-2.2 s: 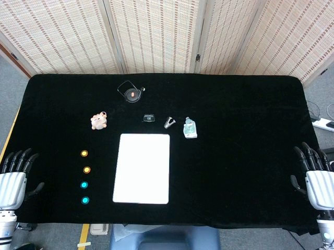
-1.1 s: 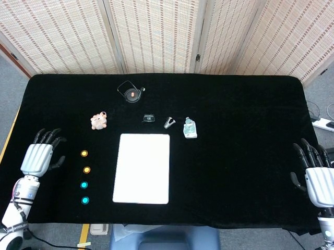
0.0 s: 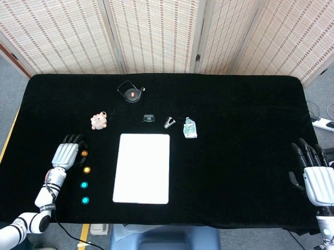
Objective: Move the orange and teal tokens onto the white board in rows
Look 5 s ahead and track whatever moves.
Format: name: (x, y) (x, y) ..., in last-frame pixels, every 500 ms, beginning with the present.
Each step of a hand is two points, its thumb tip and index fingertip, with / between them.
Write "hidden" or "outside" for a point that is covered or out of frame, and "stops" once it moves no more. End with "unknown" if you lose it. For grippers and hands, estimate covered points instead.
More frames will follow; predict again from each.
orange round token: (84, 153) (84, 153) (84, 153) (96, 150) (115, 153) (129, 156) stops
orange round token: (87, 170) (87, 170) (87, 170) (87, 170) (87, 170) (87, 170) hidden (87, 170) (87, 170) (87, 169) (93, 164)
left robot hand: (85, 158)/(86, 147) (85, 158)/(87, 150) (85, 157)/(86, 150) (97, 155)/(99, 147) (115, 157)/(120, 146) (124, 161)/(131, 148) (103, 167)/(108, 157) (92, 175)/(95, 164) (89, 175)/(92, 165) (87, 174)/(90, 166) (93, 168)/(96, 160)
right robot hand: (291, 172)/(293, 144) (291, 172)/(293, 144) (291, 172)/(293, 144) (293, 173)/(295, 144) (295, 173)/(299, 145) (297, 173)/(300, 145) (293, 172)/(296, 144) stops

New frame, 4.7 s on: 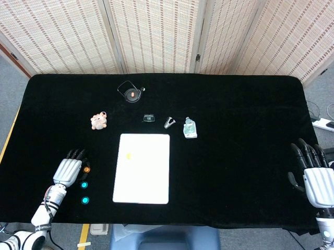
orange round token: (87, 169) (100, 160) (127, 157) (139, 155) stops
left robot hand: (87, 173)/(89, 166) (99, 165)/(103, 157) (126, 161)/(131, 154) (138, 159)/(142, 153) (139, 160)/(146, 149) (108, 161)/(112, 154) (93, 180)/(97, 171) (85, 187)/(88, 177) stops
right robot hand: (290, 173)/(292, 144) (292, 173)/(294, 144) (294, 174)/(297, 145) (296, 174)/(300, 145) (297, 174)/(301, 145) (294, 173)/(298, 145) (289, 172)/(291, 143) stops

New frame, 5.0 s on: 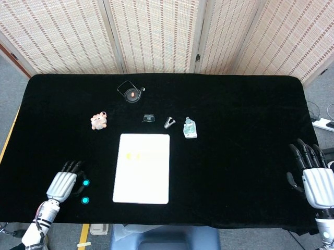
teal round token: (86, 183) (106, 171) (129, 174) (128, 177) stops
teal round token: (85, 200) (85, 200) hidden hidden (85, 200) (85, 200) (85, 200) (85, 200) (86, 200) (87, 192) (115, 178)
left robot hand: (84, 186)/(86, 179) (103, 175)/(106, 168) (125, 177)/(130, 170) (121, 179)/(127, 170) (105, 181)/(111, 171) (89, 198)/(95, 187) (85, 204)/(89, 194) (84, 205)/(88, 195) (85, 205)/(88, 197) (86, 196)/(90, 189) (114, 182)/(119, 175)
right robot hand: (289, 173)/(291, 145) (291, 173)/(293, 145) (294, 174)/(298, 146) (293, 174)/(296, 145) (291, 173)/(293, 145) (285, 172)/(287, 144) (284, 172)/(285, 144) (284, 172)/(284, 144) (284, 172)/(285, 144) (285, 172)/(286, 143) (289, 172)/(291, 143)

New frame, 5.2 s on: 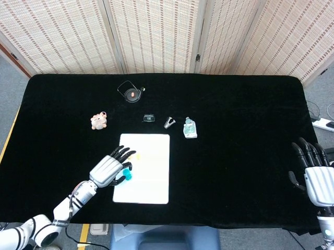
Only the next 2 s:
teal round token: (126, 172) (141, 176) stops
left robot hand: (125, 177)/(130, 170) (140, 180)/(146, 173) (138, 181)/(144, 175) (133, 177)/(140, 167) (114, 159)/(120, 144)

